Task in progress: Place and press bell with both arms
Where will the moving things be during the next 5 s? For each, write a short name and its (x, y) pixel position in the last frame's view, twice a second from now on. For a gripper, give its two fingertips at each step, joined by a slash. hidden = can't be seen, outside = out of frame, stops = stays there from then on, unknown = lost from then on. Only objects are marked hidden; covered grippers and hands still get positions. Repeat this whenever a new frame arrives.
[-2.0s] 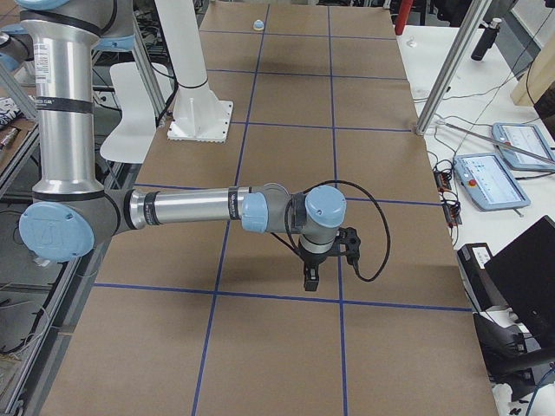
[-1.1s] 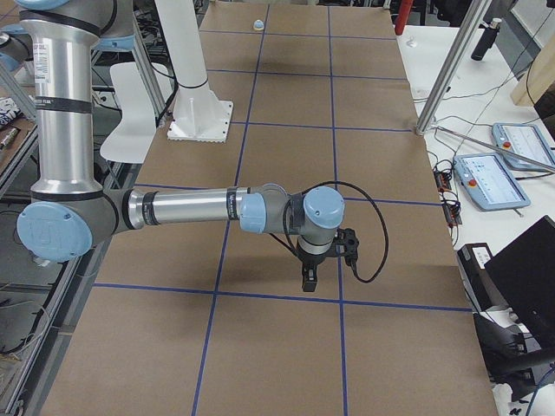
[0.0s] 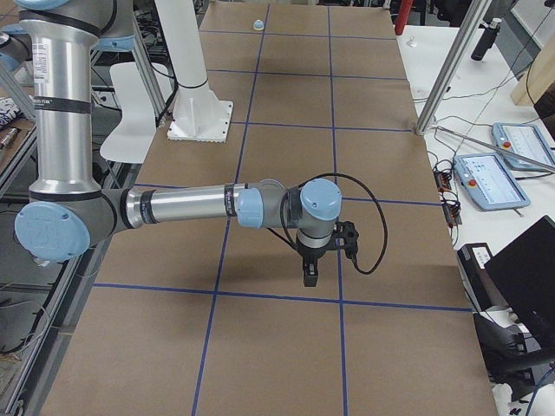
robot's left gripper: outside outside/(299, 9) (270, 2)/(283, 10) (257, 9)/(271, 13) (249, 16)/(263, 17) (250, 22)/(264, 23) stops

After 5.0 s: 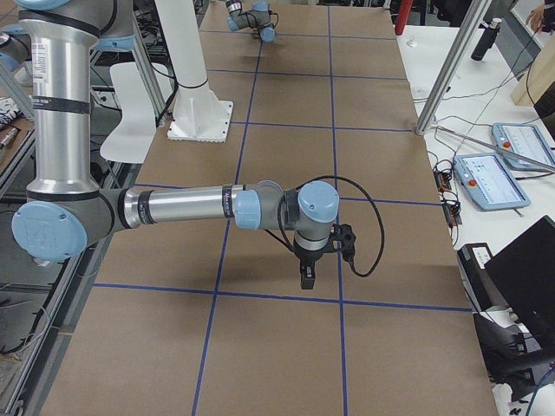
small blue and white bell: hidden hidden hidden hidden hidden hidden hidden hidden (337, 75) (335, 86) (331, 103)
robot's left gripper: (252, 25)/(266, 25) (254, 24)/(264, 25) (255, 23)/(264, 23) (258, 19)/(267, 20) (275, 7)/(284, 10) outside/(314, 2) (332, 3)/(339, 9) (350, 24)/(356, 30) (345, 60)/(346, 67) (335, 89)/(332, 96) (333, 109)/(329, 115)
robot's right gripper: (303, 254)/(305, 284) (303, 254)/(305, 284) (304, 254)/(306, 283) (305, 253)/(307, 282) (305, 251)/(308, 280) (305, 249)/(308, 278) (307, 245)/(310, 273) stops

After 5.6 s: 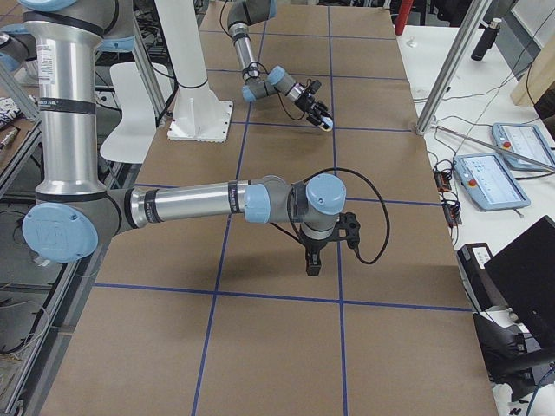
robot's left gripper: (333, 122)/(329, 129) (331, 125)/(327, 132) (329, 126)/(325, 133) (328, 123)/(322, 133) (339, 113)/(332, 122) (363, 91)/(358, 101) (374, 70)/(370, 81) (371, 54)/(367, 64) (368, 34)/(364, 44) (363, 24)/(357, 34) (361, 21)/(355, 31)
robot's right gripper: (307, 241)/(310, 270) (307, 241)/(310, 270) (308, 240)/(310, 269) (309, 239)/(312, 268) (314, 232)/(318, 260) (329, 211)/(333, 239) (342, 167)/(342, 189) (336, 133)/(334, 151) (324, 116)/(321, 129) (319, 114)/(318, 117) (320, 114)/(320, 114)

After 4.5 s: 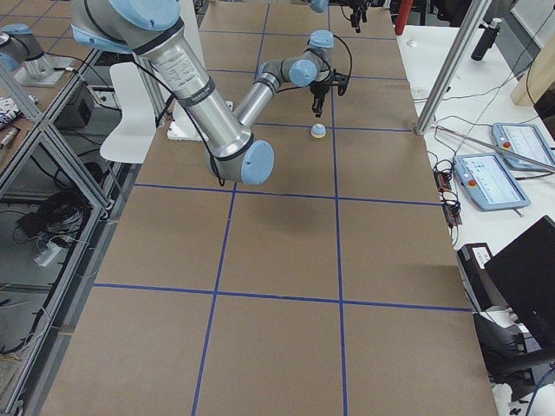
robot's left gripper: (364, 24)/(358, 34) (361, 21)/(355, 31) (361, 21)/(355, 31) (361, 21)/(355, 31) (361, 21)/(355, 31) (361, 20)/(355, 30) (358, 16)/(351, 25) (347, 5)/(340, 14) outside outside outside
robot's right gripper: (319, 115)/(318, 118) (320, 114)/(320, 114) (320, 123)/(320, 123) (317, 128)/(317, 128) (317, 129)/(317, 129) (323, 120)/(323, 120) (326, 116)/(324, 124) (322, 136)/(321, 154) (315, 187)/(318, 208) (309, 229)/(308, 254) (301, 251)/(301, 279)

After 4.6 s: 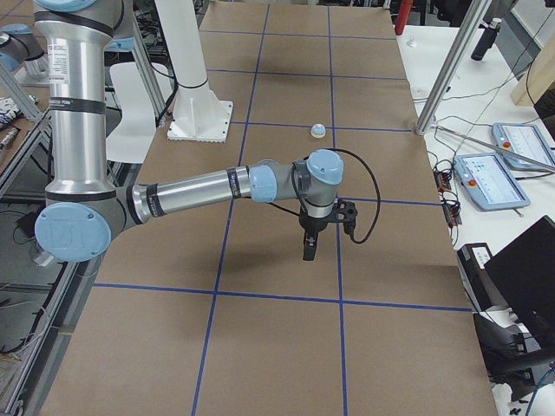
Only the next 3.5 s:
robot's right gripper: (308, 234)/(307, 260) (299, 254)/(300, 283) (288, 262)/(288, 292) (287, 264)/(286, 294) (290, 265)/(289, 297) stops

